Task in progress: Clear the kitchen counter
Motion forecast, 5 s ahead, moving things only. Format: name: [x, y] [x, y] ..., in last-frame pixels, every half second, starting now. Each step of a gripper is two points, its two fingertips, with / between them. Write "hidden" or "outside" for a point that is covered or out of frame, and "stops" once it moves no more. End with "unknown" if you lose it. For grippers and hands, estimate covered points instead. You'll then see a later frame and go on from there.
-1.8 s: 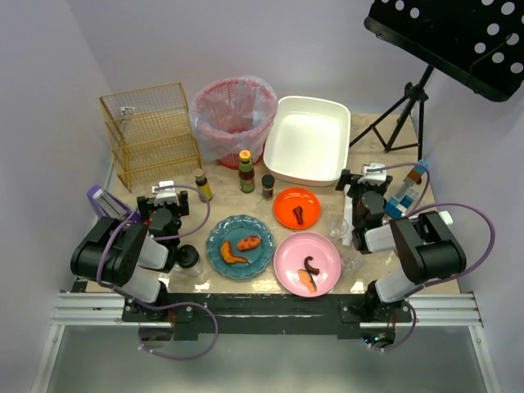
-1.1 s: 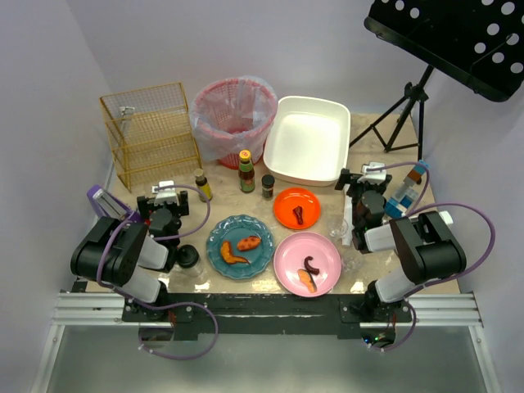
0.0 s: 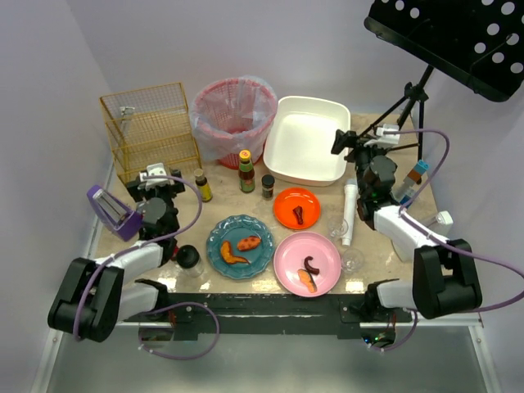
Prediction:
green-labelled sauce bottle with yellow cap: [246, 172] [246, 172] [246, 172] [246, 172] [246, 172] [246, 172] [246, 172] [246, 172] [242, 170] [224, 162] [170, 137]
robot's left gripper: [139, 175]/[169, 168] [135, 163]/[166, 155] [139, 144]/[173, 141] [164, 124]/[196, 122] [202, 156]/[230, 153] [223, 165]/[251, 164] [230, 165]/[254, 166] [238, 161]/[252, 162] [238, 161]/[250, 162] [227, 149]/[239, 151] [155, 120]/[169, 118]
robot's right gripper: [338, 130]/[366, 134] [331, 137]/[358, 140] [333, 142]/[359, 149] [333, 146]/[358, 154] [332, 149]/[357, 158] stops

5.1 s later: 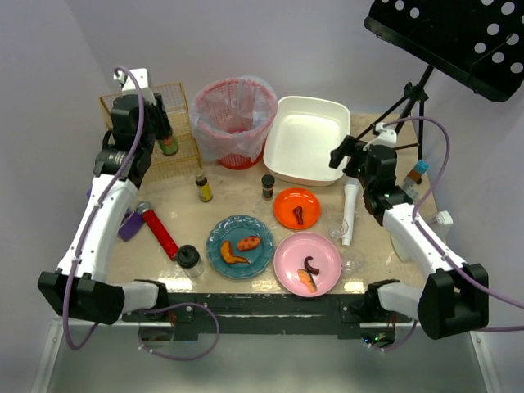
green-labelled sauce bottle with yellow cap: [162, 133] [163, 118] [168, 125] [171, 138] stops
small yellow-labelled bottle: [203, 186] [203, 186] [203, 186] [203, 186] [203, 186] [203, 186] [203, 186] [203, 186] [202, 186] [186, 168] [165, 143]
robot's left gripper: [151, 117]/[165, 115] [150, 97]/[163, 95] [152, 94]/[164, 92] [161, 128]/[172, 126] [159, 124]/[176, 121] [154, 121]/[180, 116] [180, 162]/[209, 158] [186, 176]/[208, 171] [194, 176]/[202, 174] [165, 152]/[175, 150] [126, 116]/[136, 112]

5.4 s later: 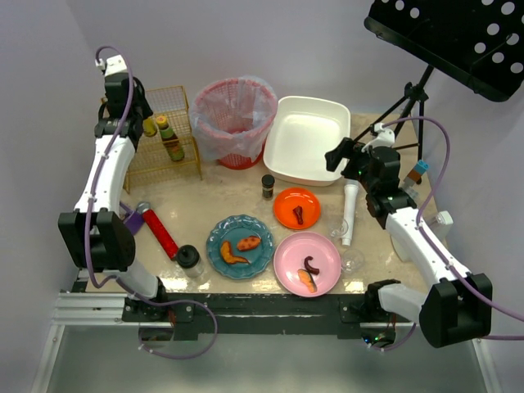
small yellow-labelled bottle: [146, 120] [148, 130] [151, 139] [154, 149] stops
robot's left gripper: [132, 107]/[142, 104] [140, 125]/[149, 123] [143, 135]/[151, 132] [139, 139]/[155, 133] [127, 137]/[151, 128] [147, 184]/[175, 172] [156, 225]/[185, 213] [174, 245]/[203, 236] [169, 255]/[198, 247] [172, 259]/[198, 253] [176, 259]/[197, 254]
robot's right gripper: [327, 154]/[352, 160] [327, 154]/[352, 160] [327, 155]/[352, 160] [326, 156]/[352, 161] [326, 156]/[352, 161] [324, 158]/[349, 164] [322, 161]/[346, 166] [321, 162]/[345, 167] stops

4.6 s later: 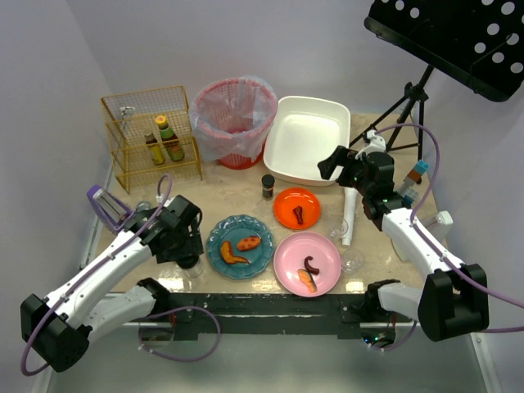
clear shaker jar with black lid: [189, 260] [189, 261] [191, 204] [172, 153] [171, 152] [171, 149] [173, 152] [176, 161] [178, 165] stops
robot's left gripper: [174, 259]/[198, 253] [176, 259]/[197, 254] [178, 206]/[200, 202] [158, 152]/[180, 148] [158, 147]/[179, 144] [161, 138]/[181, 135] [162, 143]/[181, 139] [166, 156]/[184, 153] [166, 157]/[186, 153] [164, 156]/[186, 152] [168, 144]/[175, 143]

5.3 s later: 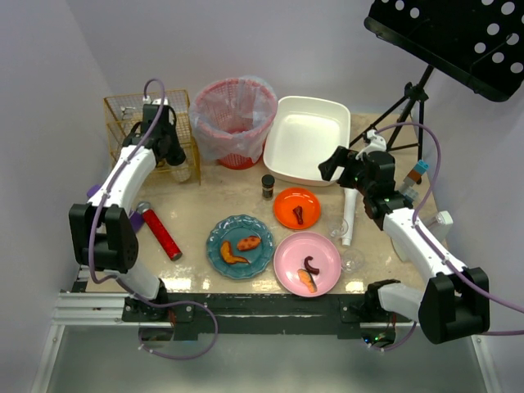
small dark spice jar: [268, 187] [268, 187] [268, 187] [268, 187] [268, 187] [268, 187] [268, 187] [267, 187] [231, 181] hidden hidden
robot's left gripper: [170, 151]/[176, 150] [167, 149]/[180, 146] [155, 147]/[179, 142] [215, 192]/[239, 192] [248, 185]/[275, 186] [254, 178]/[278, 180] [255, 177]/[273, 180] [258, 180]/[271, 182] [232, 171]/[246, 171] [157, 166]/[170, 160] [130, 163]/[142, 156]

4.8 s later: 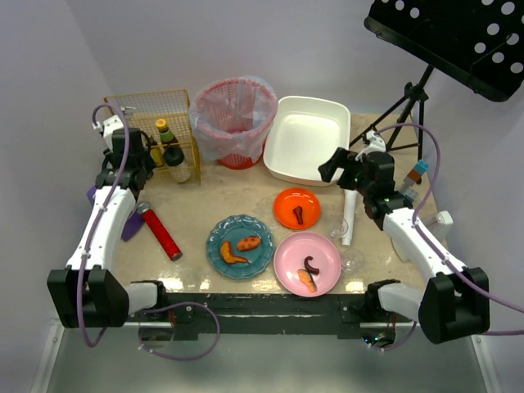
robot's left gripper: [132, 168]/[144, 161] [129, 153]/[142, 146] [137, 162]/[149, 156] [142, 168]/[153, 162] [138, 169]/[155, 161] [130, 163]/[150, 153] [167, 175]/[195, 166] [237, 195]/[265, 199] [270, 201]/[296, 208] [284, 201]/[309, 208] [254, 194]/[278, 197]
robot's right gripper: [320, 168]/[343, 173] [321, 167]/[345, 172] [320, 168]/[344, 173] [320, 168]/[344, 173] [320, 168]/[344, 173] [320, 168]/[344, 173] [319, 169]/[343, 174] [325, 173]/[349, 181] [351, 152]/[374, 169] [351, 153]/[374, 170] [331, 171]/[355, 183]

